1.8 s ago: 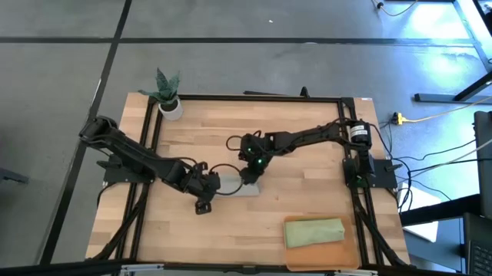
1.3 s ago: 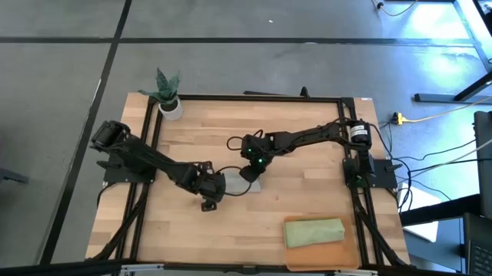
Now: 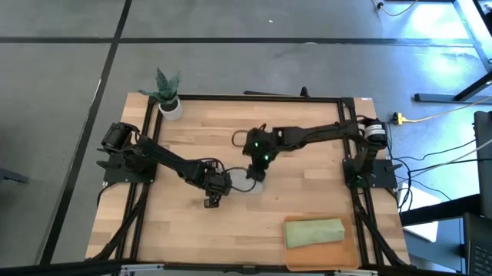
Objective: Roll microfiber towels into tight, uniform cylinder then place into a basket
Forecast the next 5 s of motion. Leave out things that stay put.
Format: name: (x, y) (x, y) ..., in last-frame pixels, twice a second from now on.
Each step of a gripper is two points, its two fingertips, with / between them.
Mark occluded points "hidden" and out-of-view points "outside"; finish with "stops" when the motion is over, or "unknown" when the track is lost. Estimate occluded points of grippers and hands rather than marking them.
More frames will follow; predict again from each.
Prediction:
robot's left gripper: (219, 185)/(219, 189) (219, 186)/(219, 190) (218, 186)/(218, 191) (213, 179)/(213, 183) (207, 168)/(207, 173) (203, 170)/(203, 174) stops
robot's right gripper: (246, 179)/(248, 175) (250, 187)/(251, 182) (254, 185)/(255, 180) (253, 182)/(254, 178) (247, 179)/(247, 174) (245, 180)/(246, 175) (244, 179)/(245, 174) (240, 179)/(240, 173) (239, 180)/(240, 172) (241, 182)/(243, 164) (240, 186)/(242, 168)

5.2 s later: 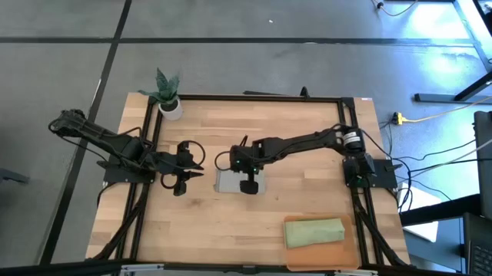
grey microfiber towel: (240, 180) (240, 180) (240, 181) (238, 183) (237, 184) (236, 186) (236, 186) (237, 186) (248, 192) (263, 200) (293, 227)
robot's left gripper: (204, 170)/(204, 174) (204, 170)/(204, 174) (204, 170)/(204, 174) (204, 170)/(204, 174) (204, 170)/(204, 174) (204, 170)/(204, 174) (204, 170)/(204, 174) (204, 170)/(204, 174) (204, 170)/(204, 174) (209, 171)/(208, 175) (208, 189)/(205, 194)
robot's right gripper: (241, 187)/(242, 169) (241, 187)/(242, 169) (241, 190)/(242, 173) (241, 192)/(240, 175) (239, 195)/(238, 177) (239, 194)/(238, 183) (239, 191)/(239, 188) (241, 189)/(241, 185) (244, 187)/(244, 183) (264, 201)/(264, 197) (293, 235)/(293, 231)

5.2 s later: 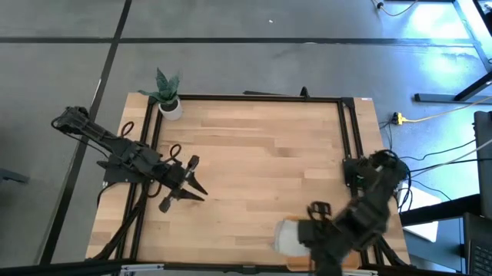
grey microfiber towel: (304, 238) (316, 247) (319, 250) stops
robot's left gripper: (207, 195)/(204, 199) (228, 199)/(226, 204) (235, 199)/(233, 205) (235, 198)/(233, 203) (235, 198)/(232, 203) (234, 198)/(232, 204) (232, 202)/(230, 207) (211, 173)/(211, 173) (188, 151)/(188, 151) (167, 140)/(167, 140) (177, 147)/(177, 147)
robot's right gripper: (308, 245)/(308, 241) (338, 247)/(337, 243) (321, 254)/(320, 250) (317, 254)/(315, 249) (317, 255)/(313, 246) (317, 256)/(312, 243) (304, 218)/(304, 217) (303, 171)/(303, 171) (309, 155)/(309, 154) (316, 152)/(316, 152) (311, 159)/(311, 159)

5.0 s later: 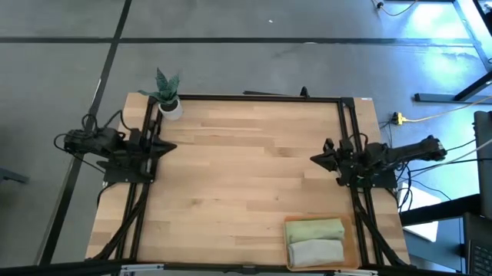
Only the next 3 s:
robot's left gripper: (177, 147)/(177, 147) (189, 156)/(189, 156) (193, 160)/(193, 160) stops

